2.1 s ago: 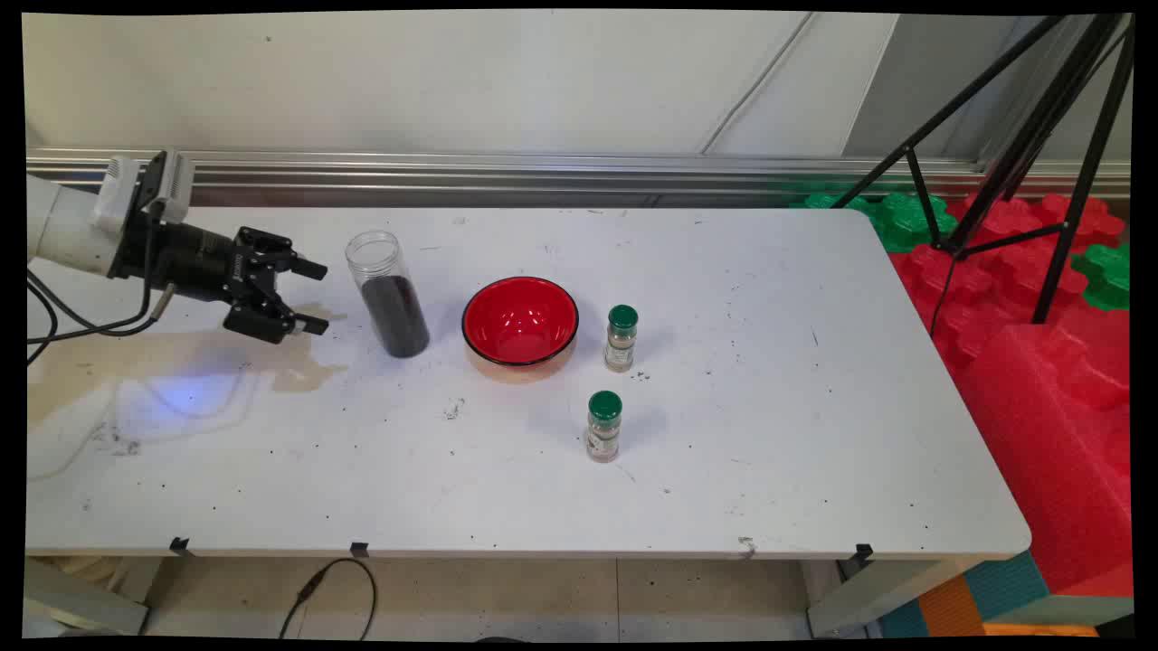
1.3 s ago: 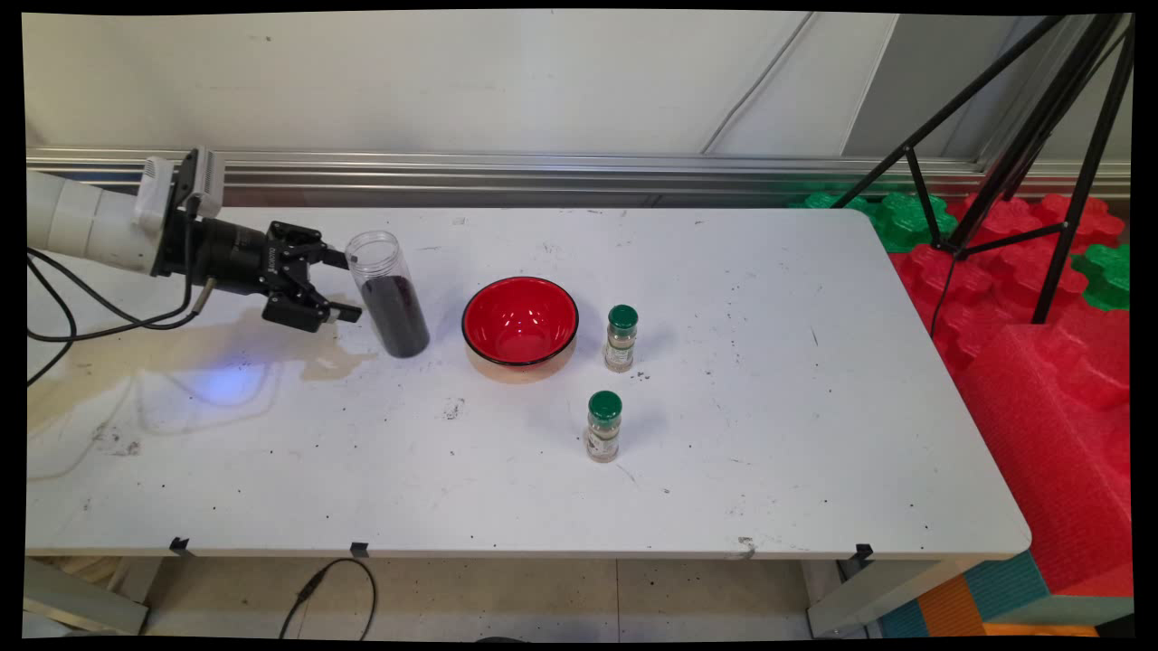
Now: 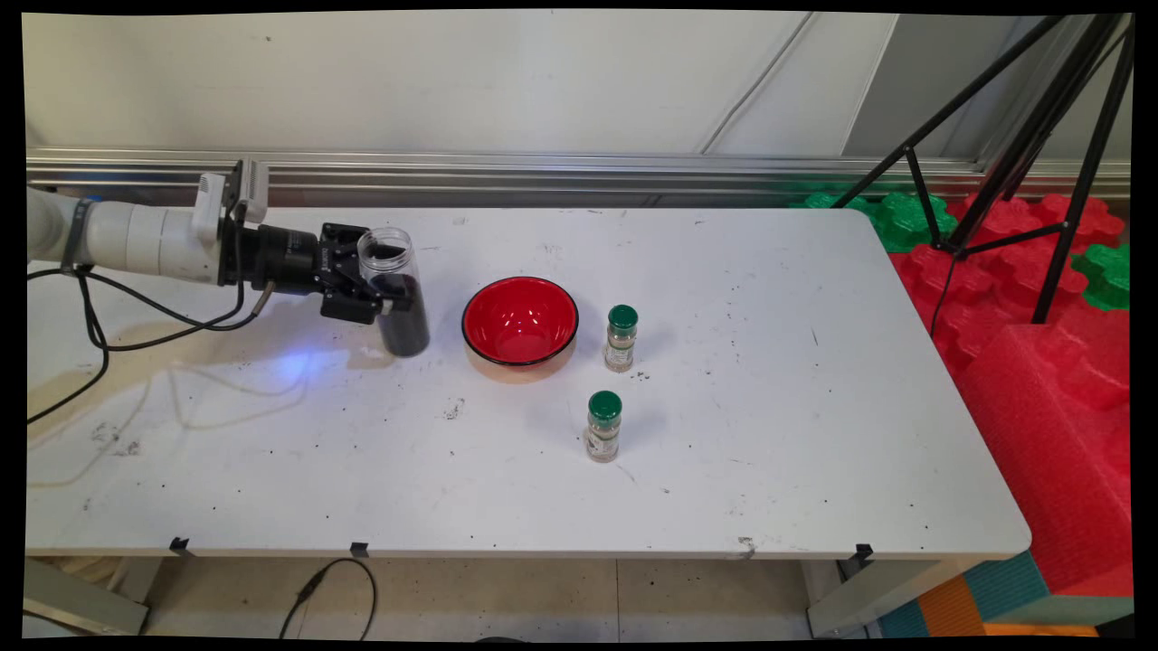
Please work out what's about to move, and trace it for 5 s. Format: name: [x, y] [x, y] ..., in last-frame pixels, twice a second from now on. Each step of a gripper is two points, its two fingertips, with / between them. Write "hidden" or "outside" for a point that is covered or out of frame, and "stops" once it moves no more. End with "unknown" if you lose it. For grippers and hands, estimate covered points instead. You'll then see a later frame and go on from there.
clear jar of dark granules: [394, 293] [400, 291] [399, 287] [399, 277] [405, 255] [418, 221] [438, 191] [462, 170] [478, 171] [493, 174] [504, 180]
black two-finger gripper: [405, 253]/[409, 304] [414, 254]/[417, 301] [418, 256]/[420, 290] [418, 246]/[422, 278] [425, 224]/[429, 254] [438, 193]/[443, 223] [458, 165]/[463, 199] [483, 141]/[487, 182] [499, 146]/[499, 188] [515, 152]/[511, 196] [530, 160]/[522, 204]

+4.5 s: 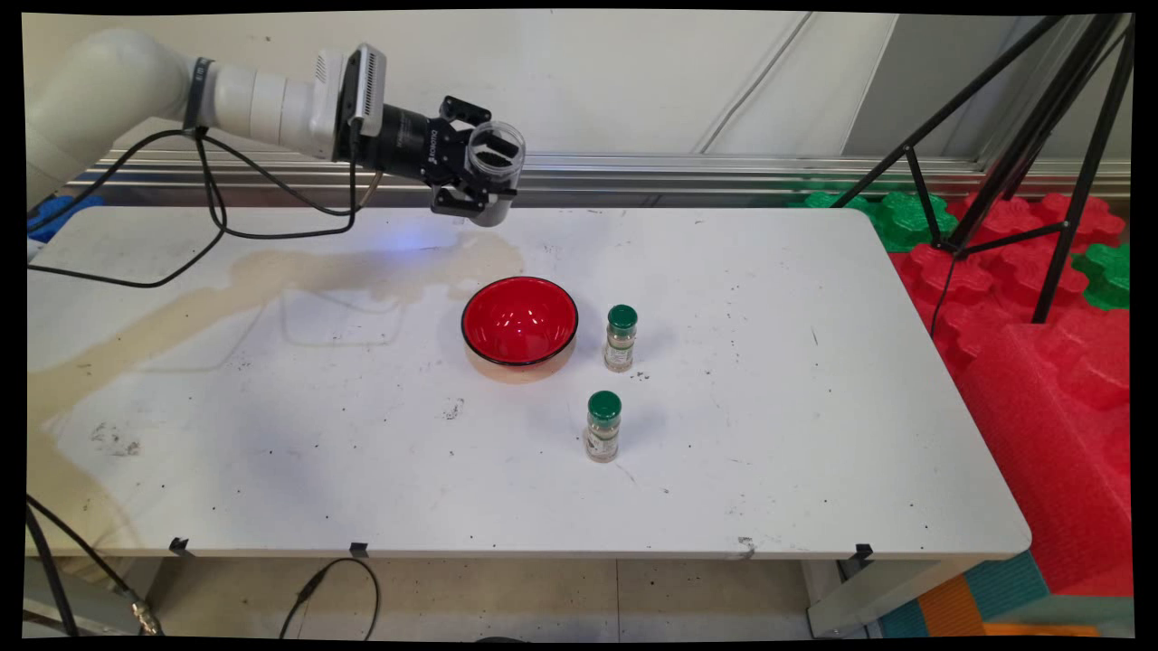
clear jar of dark granules: [492, 174] [503, 179] [512, 185] [517, 190] [521, 195] [522, 202] [520, 211] stops
black two-finger gripper: [514, 152]/[510, 195] [529, 160]/[522, 203] [539, 167]/[530, 211] [542, 172]/[533, 217] [545, 177]/[536, 223] [546, 184]/[537, 230] [545, 193]/[536, 236] [544, 199]/[533, 237] [542, 205]/[531, 231] [540, 208]/[532, 225] [539, 210]/[534, 219]

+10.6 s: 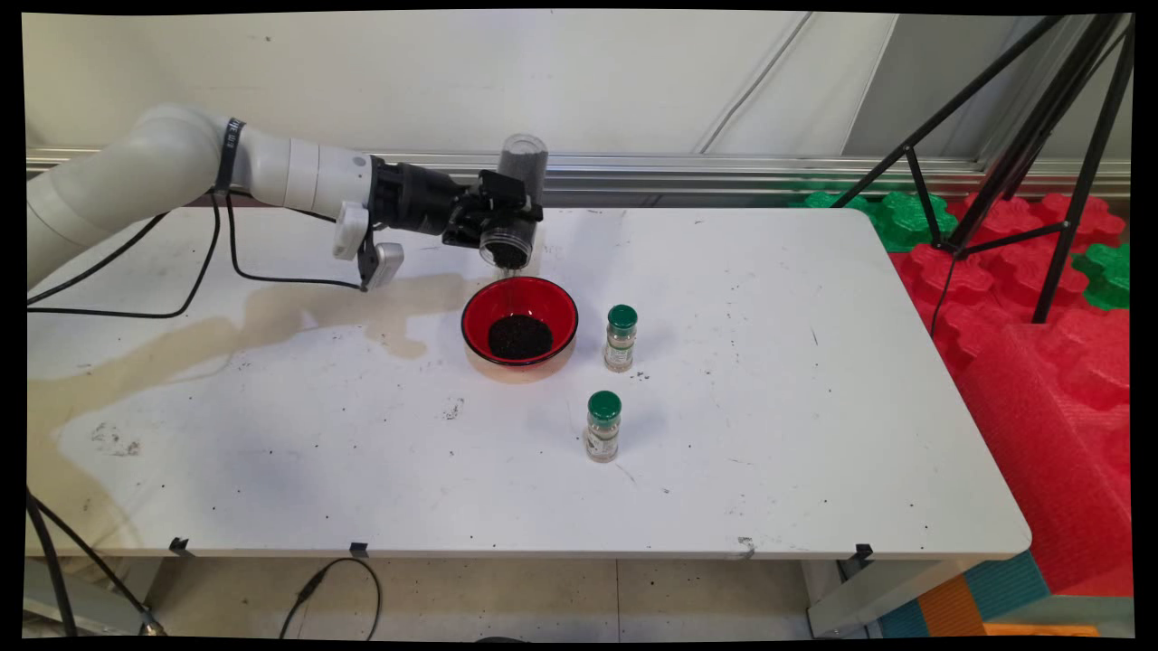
clear jar of dark granules: [516, 201] [512, 206] [510, 209] [510, 201] [506, 188] [499, 170] [490, 153] [468, 150] [441, 160] [416, 188] [396, 226]
black two-finger gripper: [530, 215]/[541, 213] [537, 207]/[531, 217] [537, 197]/[528, 231] [536, 182]/[528, 227] [530, 165]/[527, 211] [520, 144]/[523, 181] [507, 121]/[517, 150] [483, 116]/[496, 143] [456, 128]/[469, 154] [430, 157]/[442, 185] [411, 196]/[422, 224]

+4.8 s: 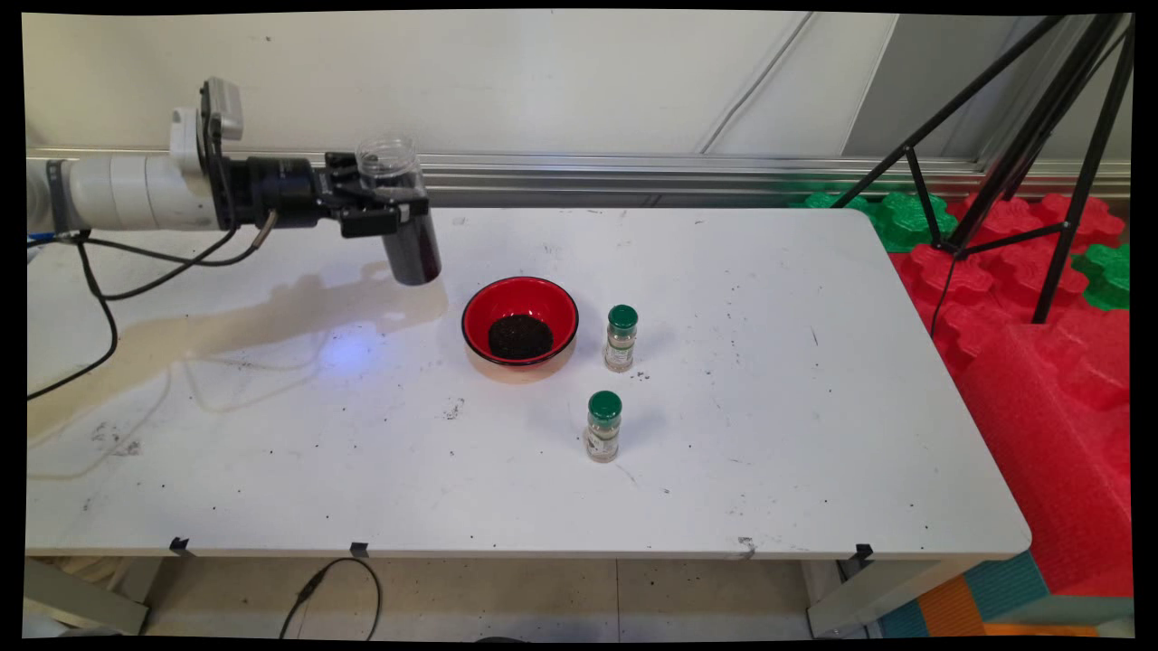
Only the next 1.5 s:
clear jar of dark granules: [402, 210] [391, 246] [389, 268] [389, 278]
black two-finger gripper: [416, 181]/[427, 208] [406, 215]/[417, 245] [405, 238]/[414, 269] [405, 248]/[414, 280]

